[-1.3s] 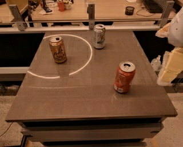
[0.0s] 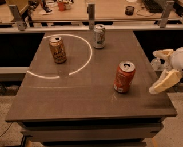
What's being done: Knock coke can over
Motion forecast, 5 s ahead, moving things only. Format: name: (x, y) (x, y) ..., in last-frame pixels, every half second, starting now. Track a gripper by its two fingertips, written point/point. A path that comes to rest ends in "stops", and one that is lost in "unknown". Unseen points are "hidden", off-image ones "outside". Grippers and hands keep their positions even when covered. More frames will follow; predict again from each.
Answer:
red coke can: (124, 78) (124, 78) (124, 78) (124, 78) (124, 78) (124, 78) (124, 78) (124, 78) (123, 78) (122, 79) (122, 73)
robot gripper: (151, 91)/(154, 53) (154, 93)/(156, 54) (157, 95)/(157, 55) (155, 97)/(156, 56) (145, 98)/(148, 58) (134, 99)/(139, 60) (124, 99)/(132, 60) (117, 99)/(126, 60) (112, 94)/(120, 62) (111, 86)/(115, 66) (112, 77)/(114, 63)

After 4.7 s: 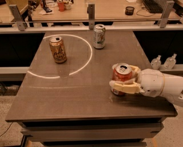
red coke can: (121, 80) (124, 68) (129, 53) (132, 48) (134, 48) (133, 53) (130, 60) (126, 69) (122, 76) (121, 80) (120, 84)
robot gripper: (111, 84)/(114, 67) (114, 72)/(115, 58) (119, 59)/(118, 44) (124, 58)/(120, 41) (128, 61)/(121, 42) (129, 67)/(119, 48) (129, 74)/(116, 57) (126, 83)/(113, 66) (123, 89)/(110, 73) (124, 92)/(110, 77) (124, 95)/(110, 81)

